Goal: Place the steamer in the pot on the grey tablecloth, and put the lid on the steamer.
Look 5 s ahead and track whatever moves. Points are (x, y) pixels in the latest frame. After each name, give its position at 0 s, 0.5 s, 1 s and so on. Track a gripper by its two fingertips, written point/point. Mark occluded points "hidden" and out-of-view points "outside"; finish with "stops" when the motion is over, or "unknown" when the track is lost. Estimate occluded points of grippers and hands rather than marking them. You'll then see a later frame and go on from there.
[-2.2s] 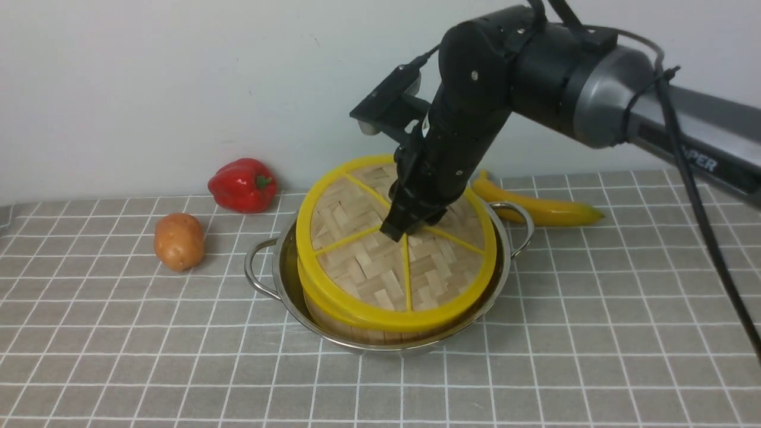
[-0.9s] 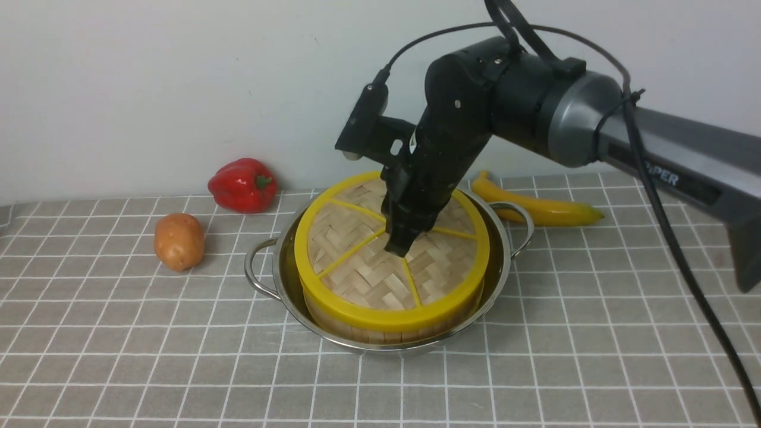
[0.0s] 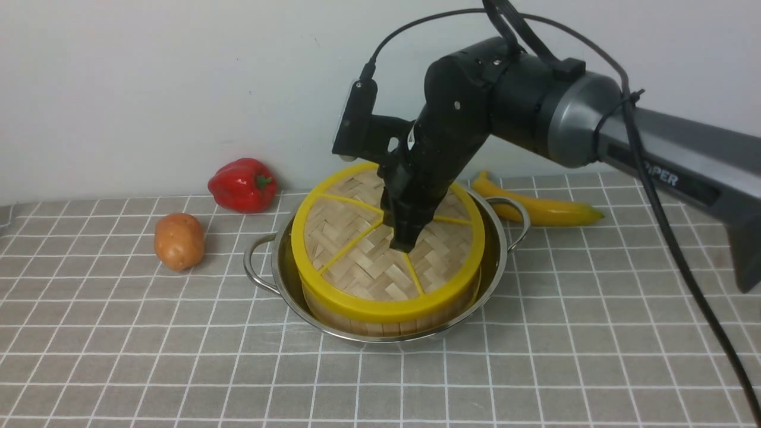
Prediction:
yellow-rimmed woven bamboo lid: (388, 240) (385, 226) (381, 210) (371, 210) (371, 215) (384, 222) (380, 218) (384, 224) (384, 226) stops
robot's right gripper: (393, 222)/(397, 210) (391, 208)/(395, 195) (390, 208)/(394, 195) (394, 187)/(401, 176) (391, 200)/(399, 189) (392, 209)/(398, 198) (388, 205)/(394, 193) (391, 209)/(397, 198) (388, 211)/(394, 199) stops

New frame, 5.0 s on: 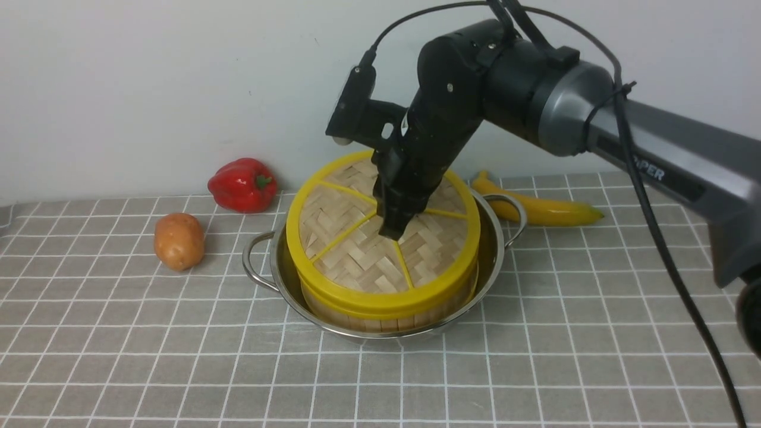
robot's right gripper: (386, 213)/(391, 202) (376, 212)/(389, 185) (374, 165)/(384, 146) (430, 41)/(431, 41) (432, 59)/(434, 58) outside outside outside outside outside outside

